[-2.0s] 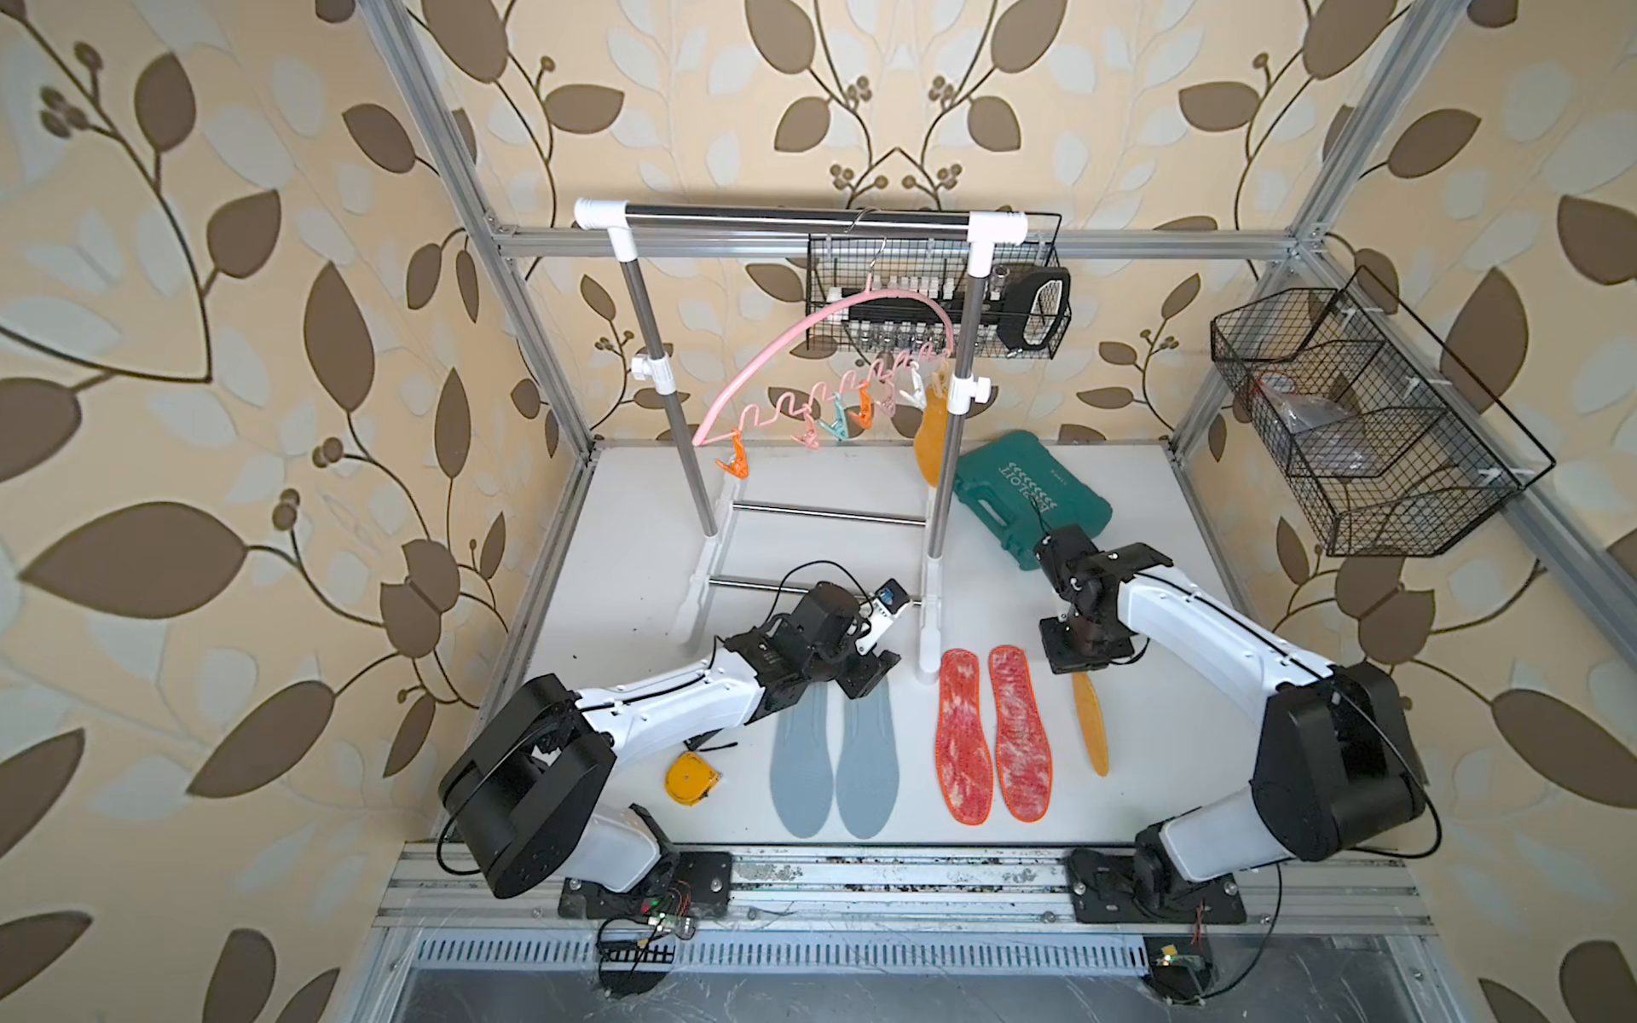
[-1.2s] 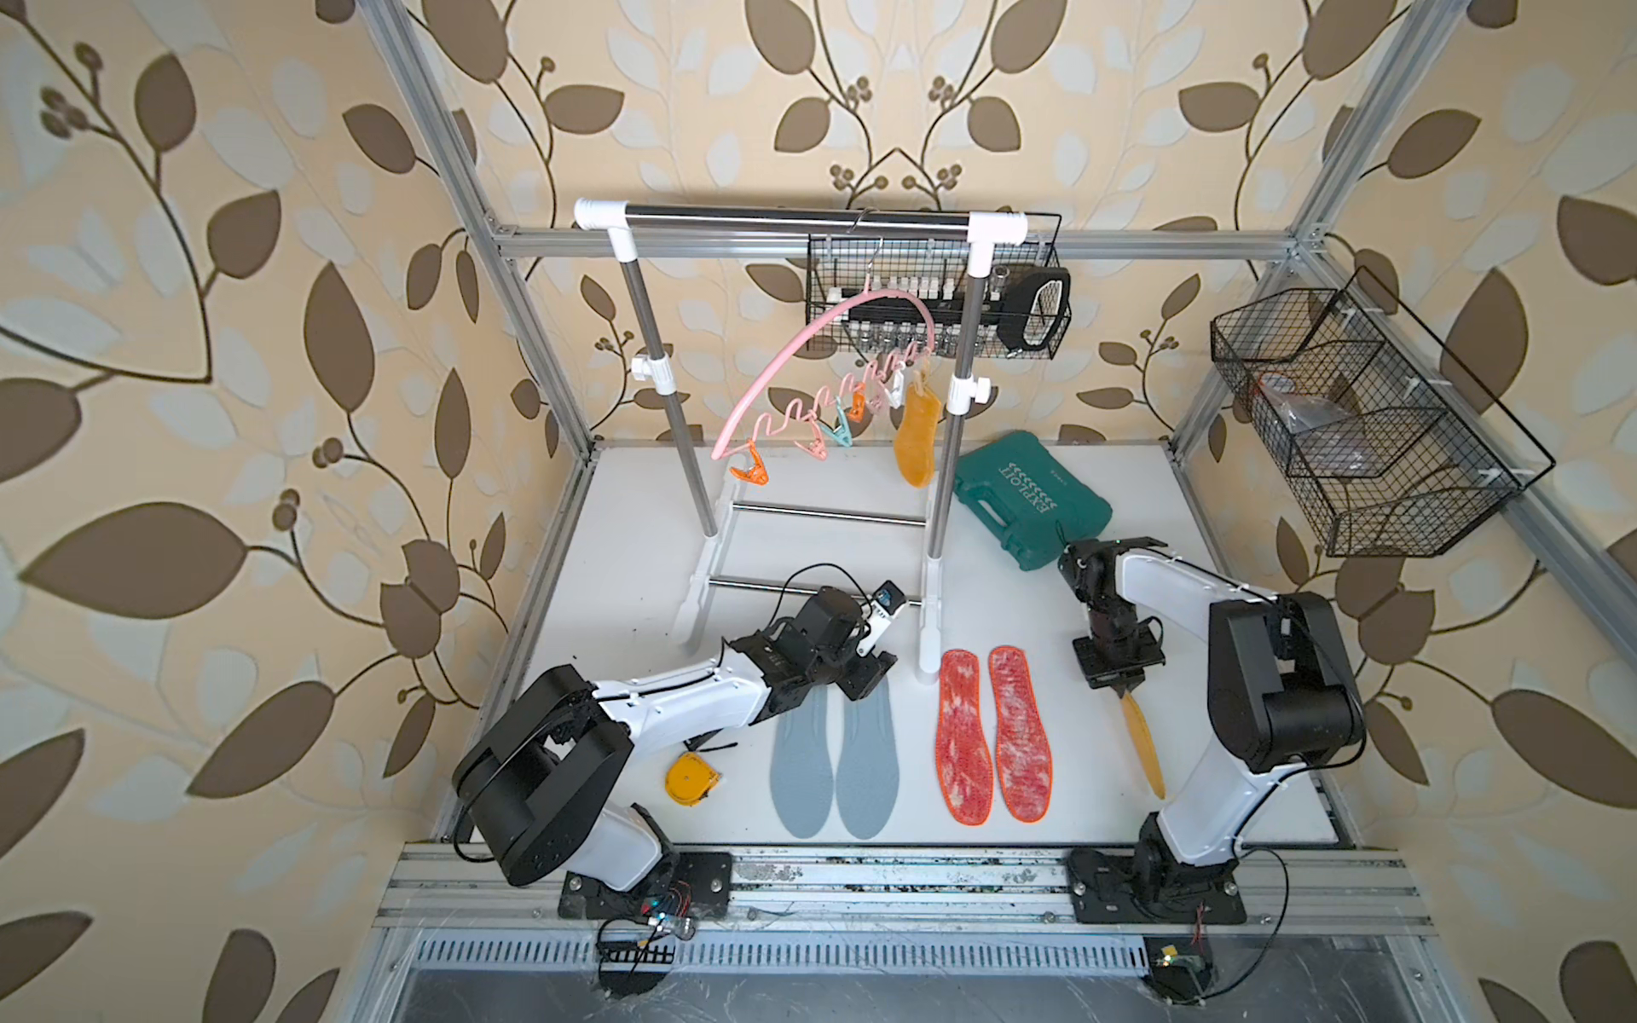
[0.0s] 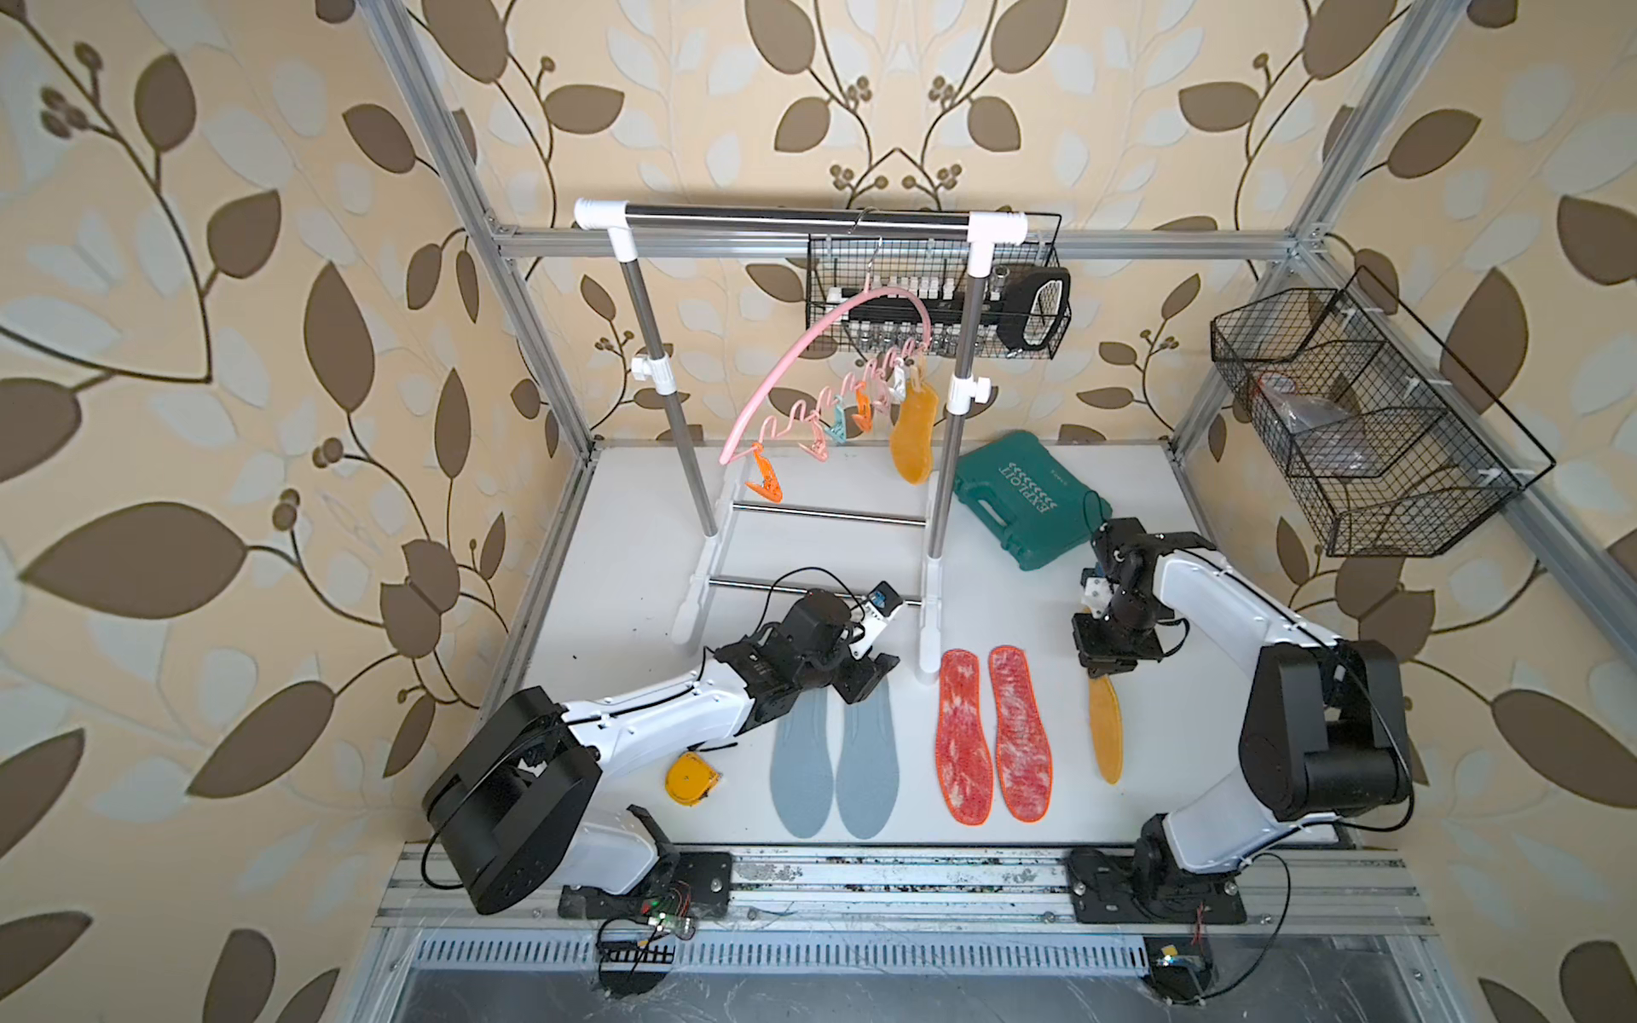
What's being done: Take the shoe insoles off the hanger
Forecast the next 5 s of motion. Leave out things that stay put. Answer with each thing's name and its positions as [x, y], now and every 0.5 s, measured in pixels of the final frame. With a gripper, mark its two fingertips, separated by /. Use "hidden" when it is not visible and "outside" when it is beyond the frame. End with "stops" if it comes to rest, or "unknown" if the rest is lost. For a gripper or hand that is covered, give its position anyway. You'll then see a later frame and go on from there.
yellow insole: [1105, 708] [1131, 716] [1149, 727] stops
robot's left gripper: [870, 633]/[896, 662] [873, 633]/[898, 663] [873, 633]/[897, 663] [870, 633]/[895, 664] [859, 627]/[885, 658] [830, 602]/[859, 625] [821, 539]/[855, 555] [824, 534]/[857, 548] [812, 534]/[847, 548] [807, 539]/[843, 553] [803, 544]/[839, 558]
robot's right gripper: [1093, 675]/[1095, 675] [1129, 683]/[1151, 682] [1151, 671]/[1180, 669] [1101, 600]/[1131, 606] [1040, 596]/[1098, 589] [1015, 621]/[1073, 612] [1025, 606]/[1086, 599] [1019, 557]/[1076, 553] [979, 487]/[1014, 469] [926, 462]/[951, 438] [918, 441]/[920, 439]

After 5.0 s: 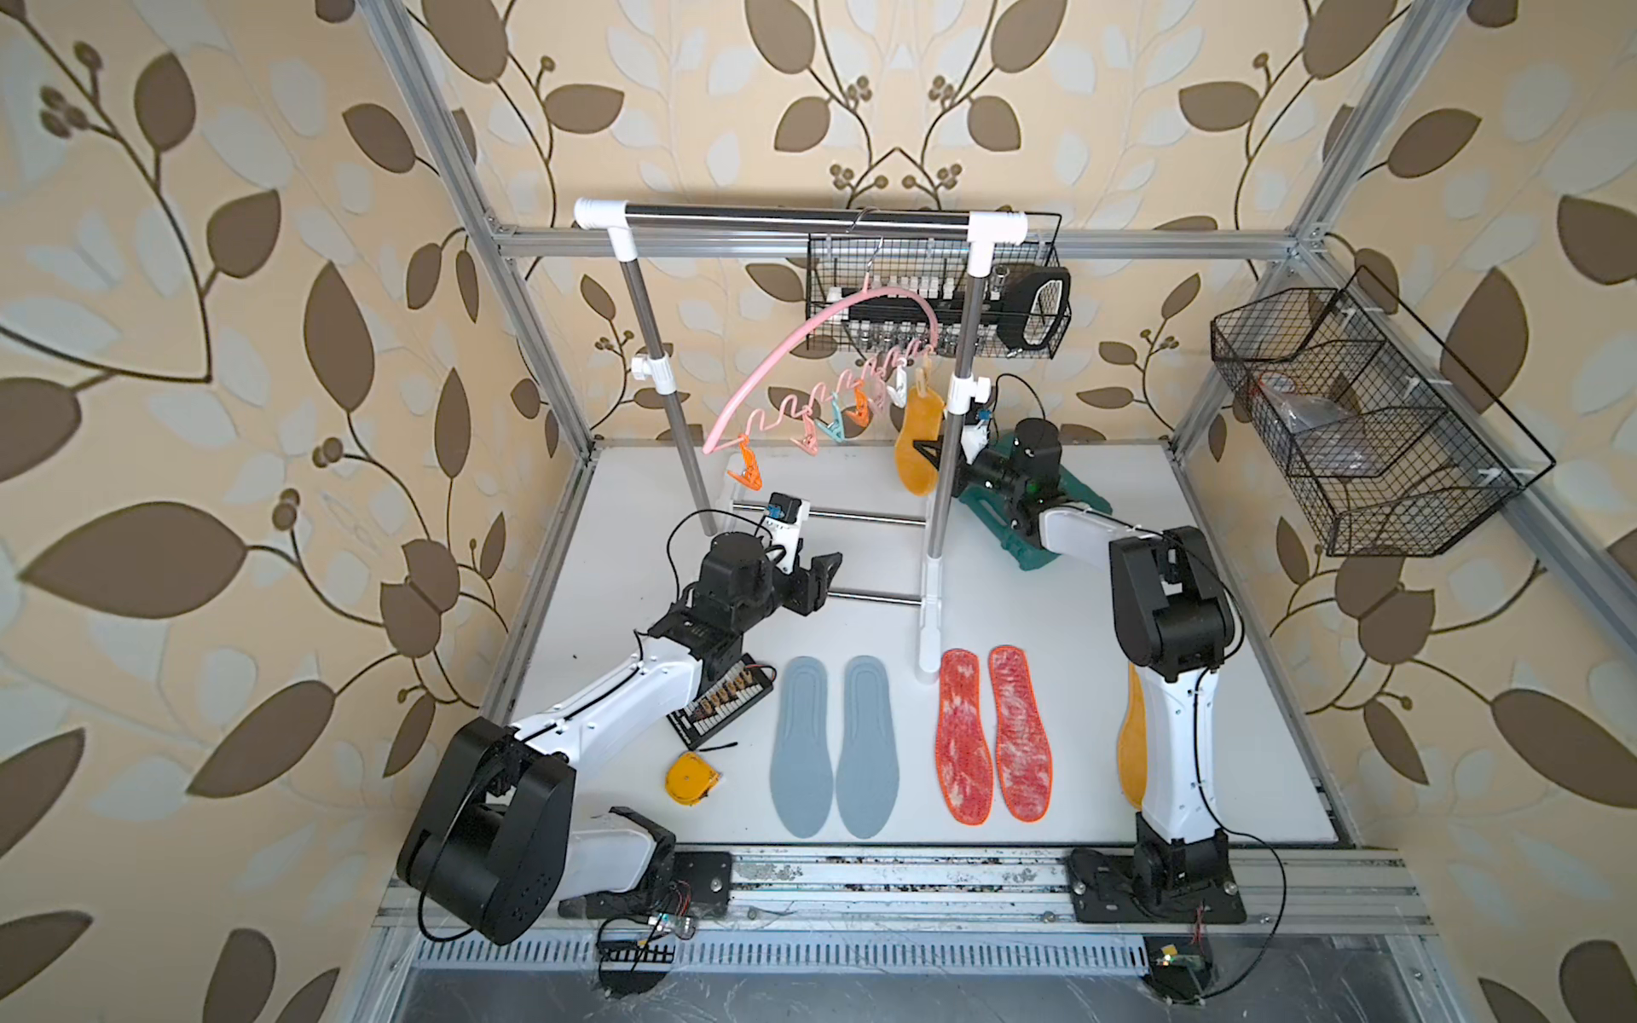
yellow insole: [918, 445] [923, 453] [918, 460] [918, 461] [914, 465] [904, 471] [896, 495] [910, 524] [921, 554] [908, 593] [897, 634]
pink clip hanger: [829, 373] [839, 368] [842, 366] [845, 372] [855, 383] [869, 389] [870, 390] [852, 393] [804, 388] [786, 462] [749, 646]
robot's left gripper: [803, 544]/[839, 558] [813, 524]/[850, 540] [849, 507]/[882, 529] [878, 486]/[907, 510] [900, 502]/[902, 503] [892, 521]/[893, 522] [883, 543]/[884, 544] [893, 569]/[894, 570] [904, 603]/[904, 605] [889, 618]/[890, 620] [882, 638]/[883, 640]
robot's right gripper: [918, 441]/[919, 440] [924, 451]/[925, 450] [920, 458]/[920, 457] [919, 463]/[918, 462] [918, 467]/[917, 465] [927, 468]/[931, 457] [977, 447]/[988, 437] [995, 480]/[1013, 464] [990, 514]/[1012, 502] [942, 482]/[965, 486] [928, 503]/[957, 511]

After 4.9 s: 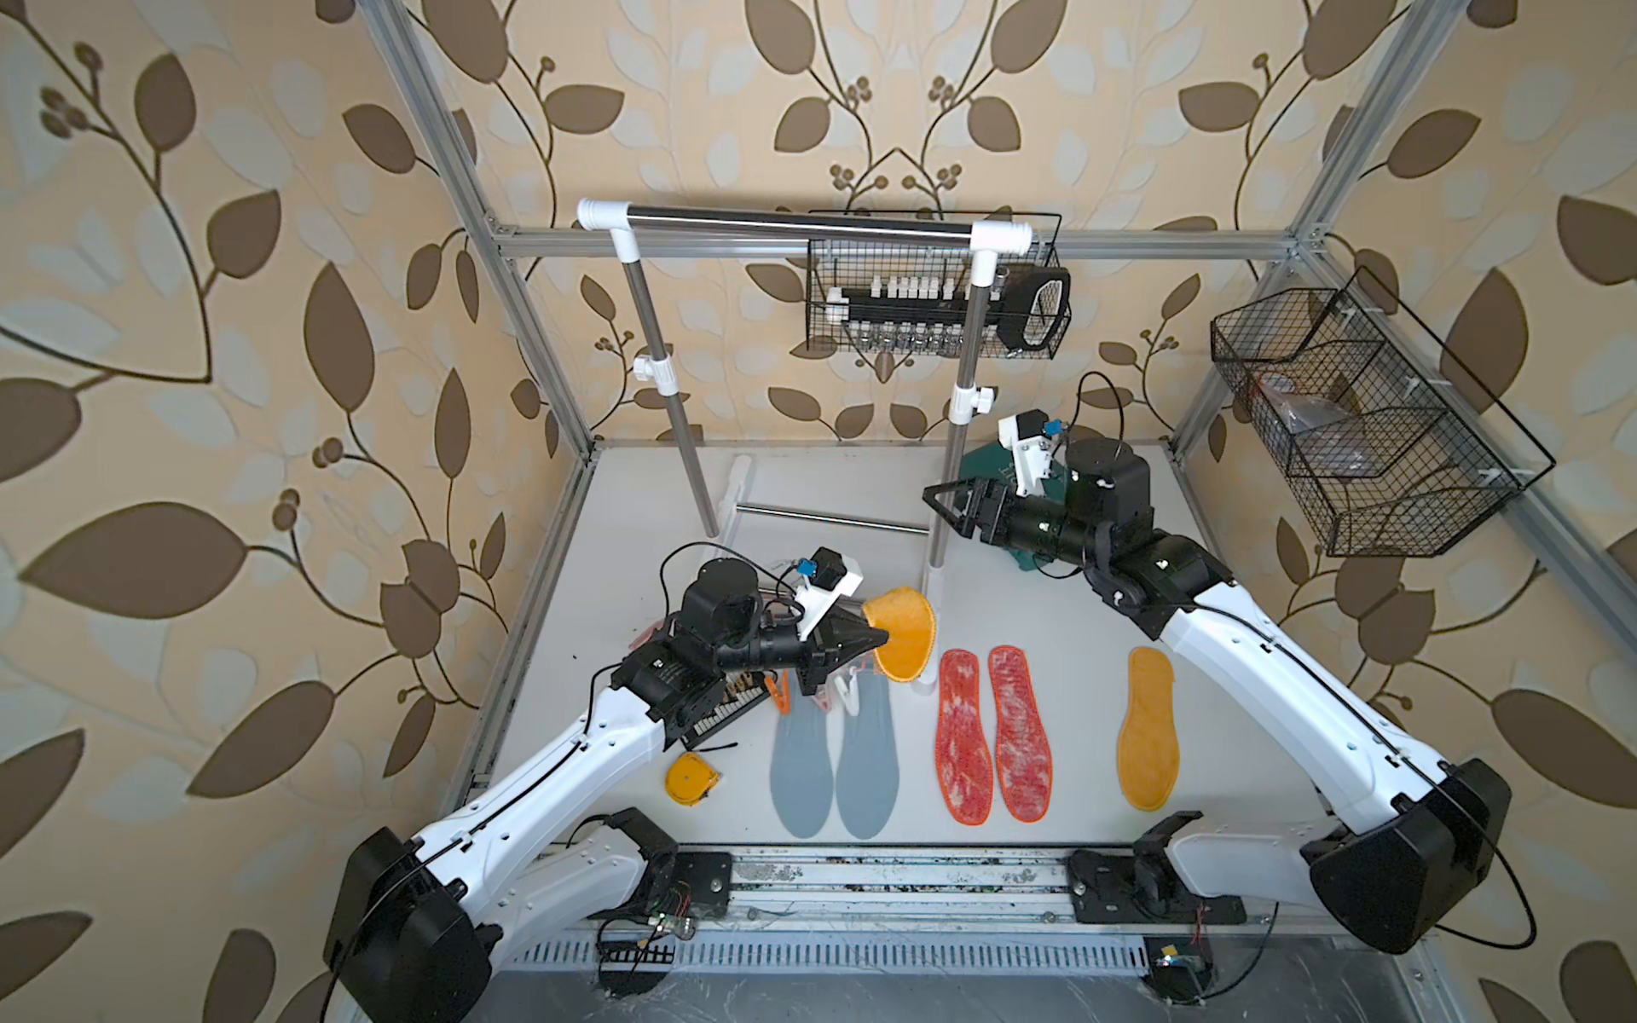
yellow insole: [898, 634] [893, 634] [895, 634] [893, 641] [892, 647] [889, 653] [881, 660] [874, 666] [884, 668] [894, 668] [913, 679]
pink clip hanger: [749, 644] [747, 652] [747, 652] [753, 644] [760, 636] [766, 627] [770, 618] [774, 608] [790, 569] [821, 532] [846, 506]
robot's left gripper: [884, 633]/[885, 635] [877, 634]/[878, 636] [879, 631]/[880, 632] [878, 638]/[879, 639] [877, 641]/[878, 642] [870, 651]/[871, 653] [864, 661]/[865, 662] [853, 673]/[854, 675] [854, 694]/[854, 695] [866, 688]/[868, 693] [840, 673]/[855, 718]
robot's right gripper: [926, 494]/[955, 502] [940, 545]/[974, 556] [946, 576]/[979, 602] [924, 590]/[943, 634] [902, 622]/[932, 639] [859, 657]/[878, 660] [856, 660]/[864, 660] [873, 641]/[877, 640] [909, 603]/[912, 601] [966, 585]/[971, 582] [987, 550]/[992, 547]

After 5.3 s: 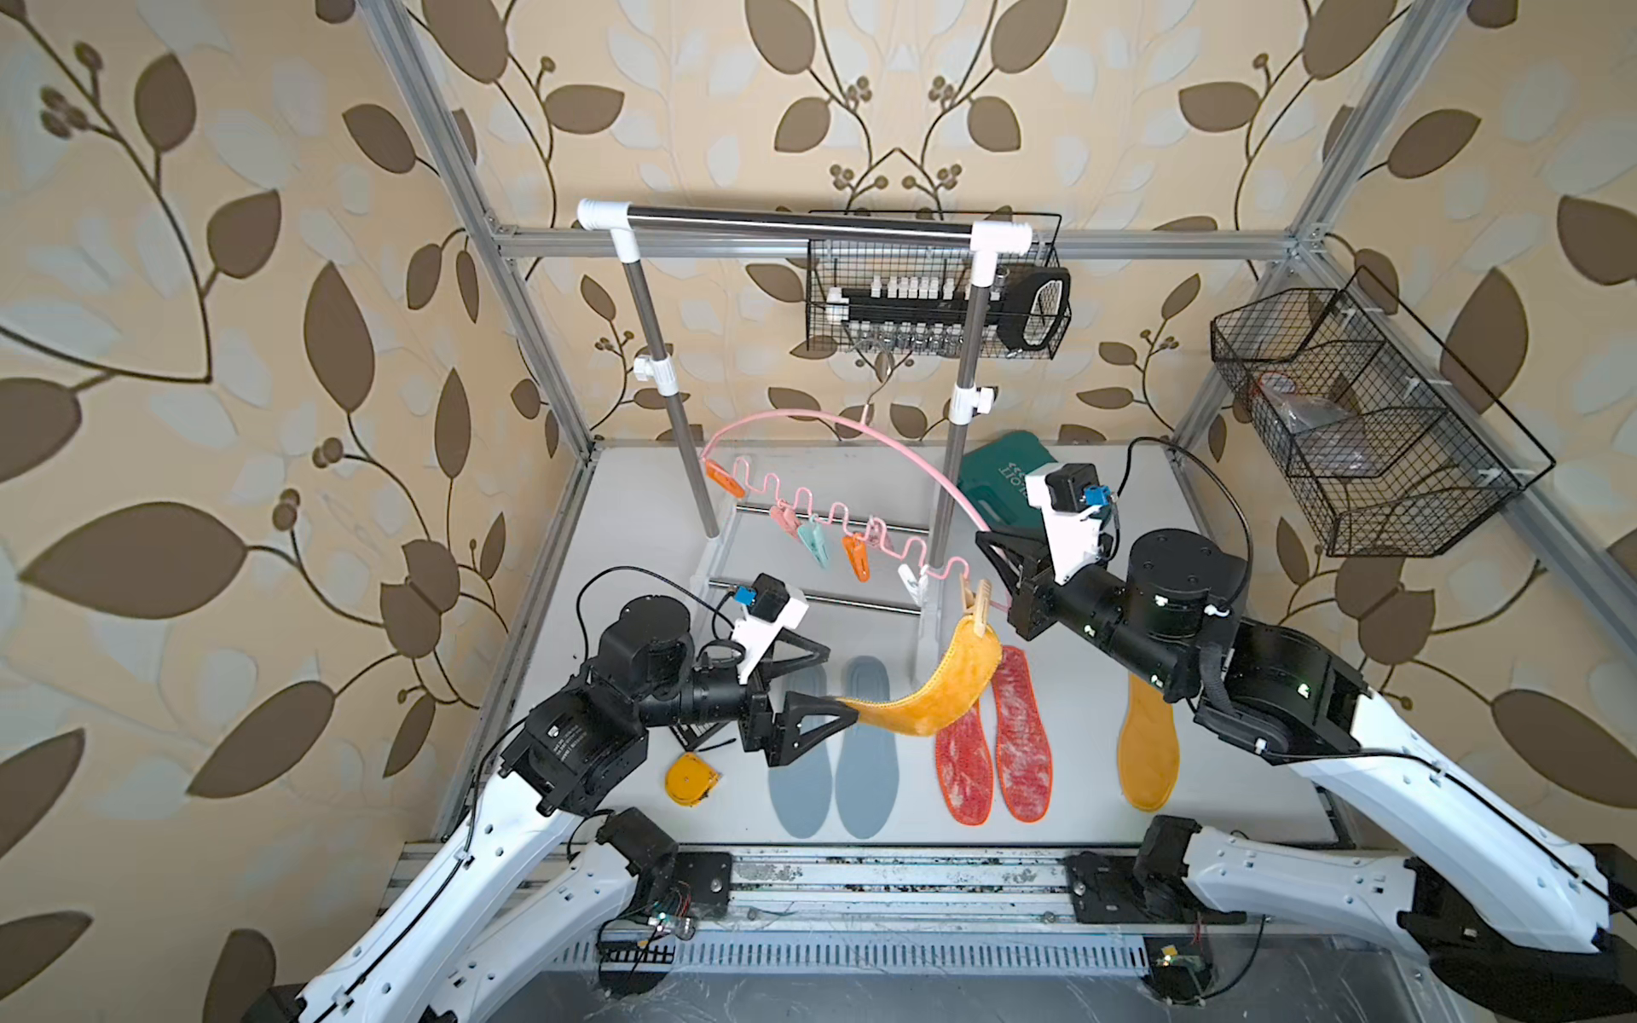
yellow insole: [936, 696] [929, 634] [914, 572] [897, 582] [875, 594] [853, 561] [856, 566] [874, 553] [876, 549] [867, 550] [856, 550]
pink clip hanger: [849, 494] [867, 399] [882, 337] [859, 350] [845, 367] [860, 360] [872, 358] [875, 354] [879, 357] [875, 361] [868, 365]
robot's left gripper: [827, 654]/[855, 710] [825, 630]/[863, 679] [832, 611]/[873, 657] [825, 613]/[866, 659] [824, 619]/[866, 664] [819, 622]/[863, 665] [808, 603]/[859, 642] [830, 577]/[881, 624] [850, 552]/[902, 604] [848, 521]/[900, 558] [851, 527]/[877, 544]
robot's right gripper: [980, 536]/[986, 533] [998, 457]/[1005, 454] [987, 391]/[994, 389] [959, 421]/[966, 418] [934, 445]/[954, 436] [935, 468]/[966, 453] [1014, 534]/[1069, 508] [1011, 570]/[1062, 548] [983, 587]/[1027, 574] [964, 580]/[1000, 572] [947, 581]/[979, 571]

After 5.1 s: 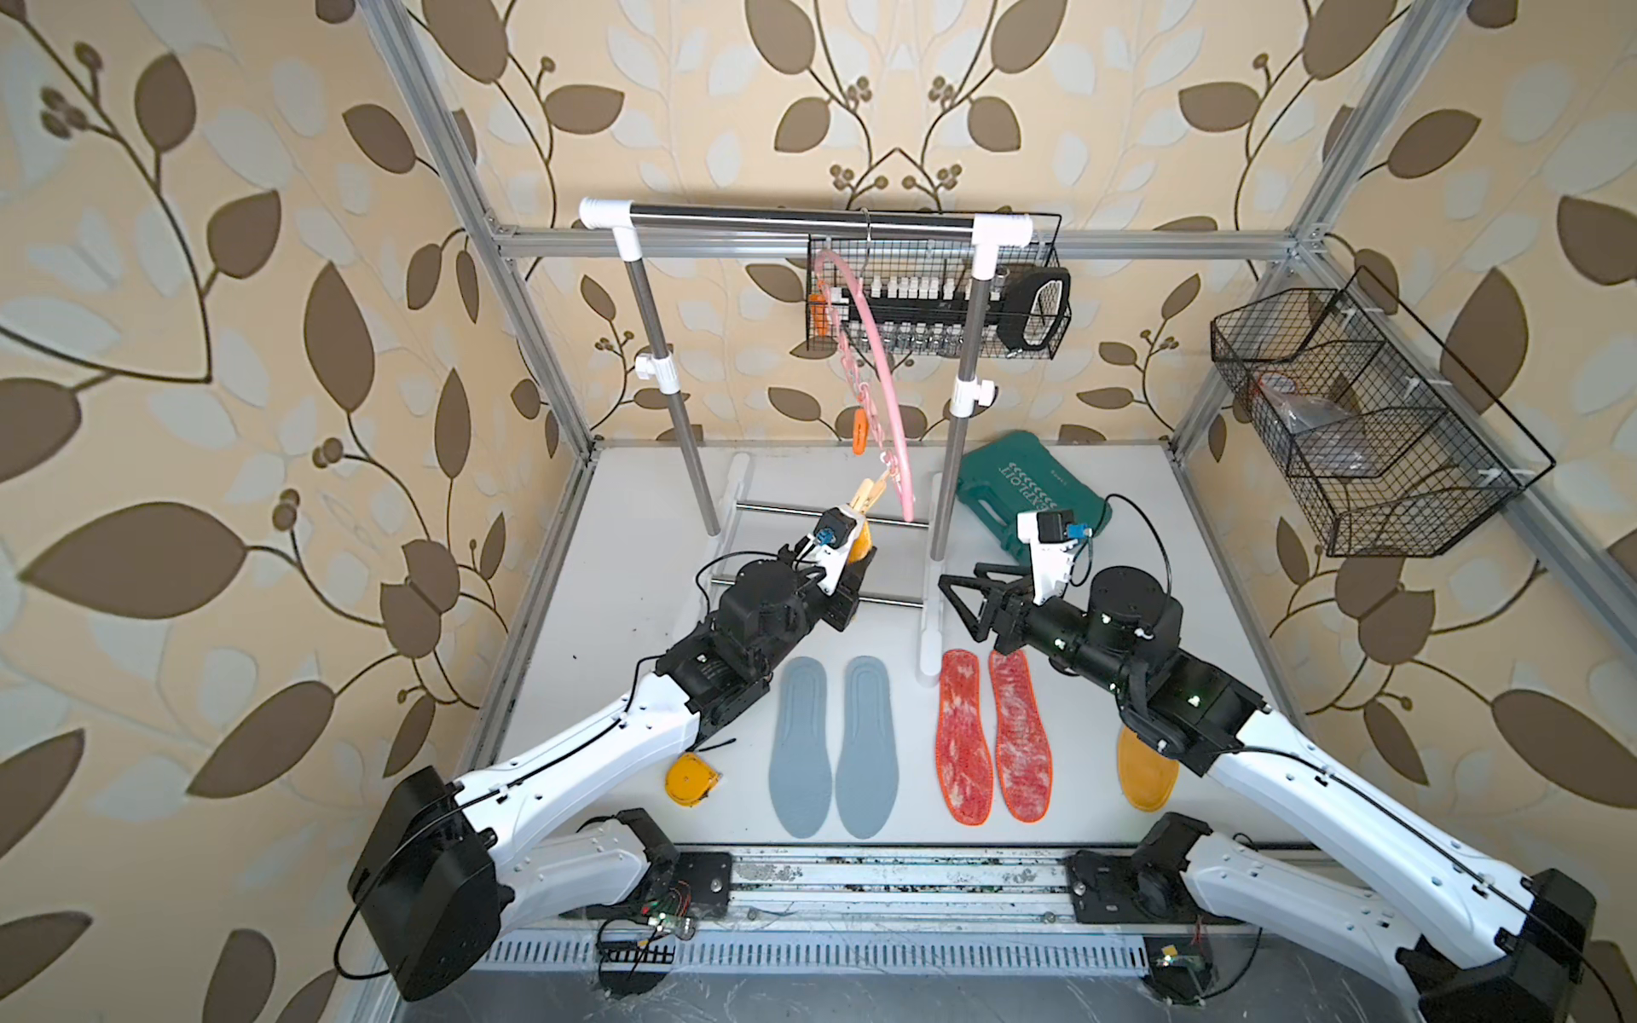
yellow insole: [854, 550] [842, 583] [846, 590] [848, 593] [846, 593] [843, 595] [840, 604] [827, 621] [813, 637] [803, 650] [814, 659]
robot's left gripper: [846, 533]/[871, 550] [843, 549]/[868, 567] [851, 555]/[875, 574] [854, 557]/[877, 575] [853, 557]/[875, 574] [845, 557]/[867, 573] [842, 568]/[864, 585] [830, 591]/[852, 607] [811, 594]/[834, 610] [808, 613]/[829, 630] [833, 623]/[852, 642]
robot's right gripper: [942, 580]/[974, 570] [909, 556]/[928, 551] [867, 560]/[884, 541] [853, 521]/[872, 508] [847, 505]/[864, 496] [841, 495]/[853, 491] [844, 496]/[854, 493] [844, 498]/[860, 494] [846, 505]/[877, 495] [866, 559]/[898, 532] [874, 633]/[893, 604]

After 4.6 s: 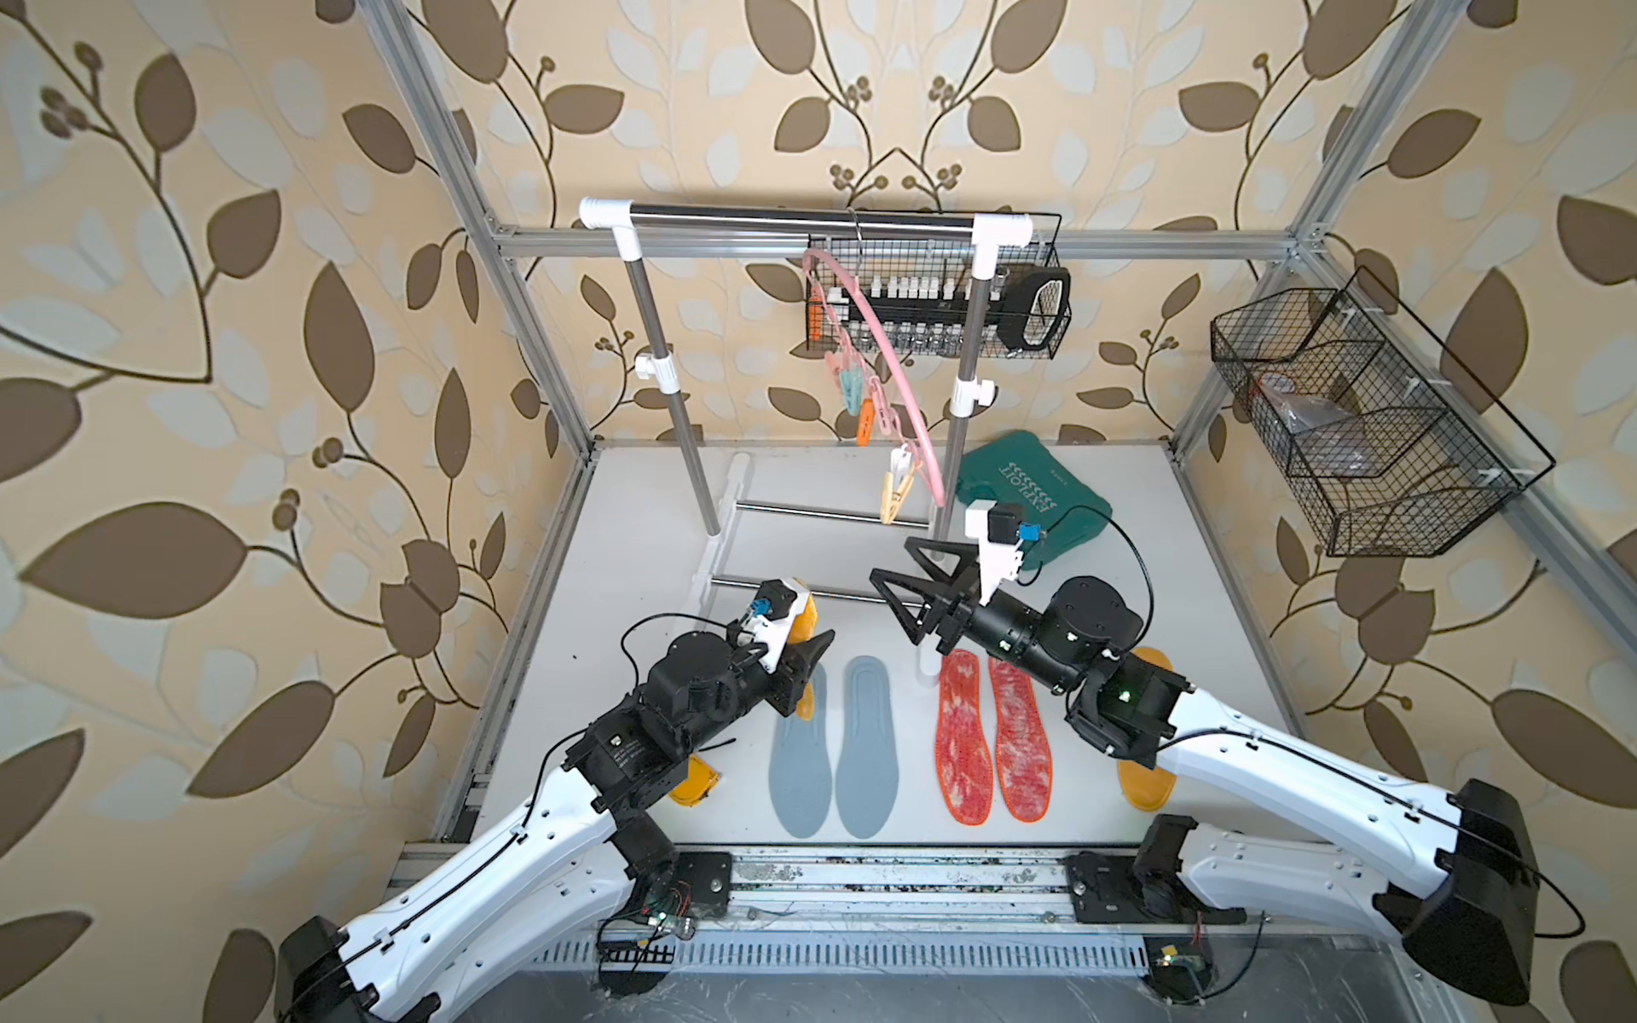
yellow insole: [801, 652] [818, 661] [827, 662] [829, 658] [882, 640] [987, 662] [1048, 695] [1078, 721] [1066, 719] [1063, 706] [1076, 695]
robot's left gripper: [810, 617]/[831, 634] [838, 626]/[857, 645] [844, 629]/[863, 648] [842, 625]/[864, 647] [829, 614]/[867, 653] [809, 624]/[853, 658] [779, 636]/[826, 664] stops
robot's right gripper: [874, 573]/[905, 545] [862, 652]/[879, 620] [815, 635]/[837, 610] [813, 614]/[824, 604] [869, 590]/[870, 589] [981, 608]/[983, 607] [1037, 631]/[1039, 631] [1066, 657]/[1068, 658] [1062, 663]/[1064, 663] [1071, 661]/[1073, 662] [1065, 635]/[1066, 635]

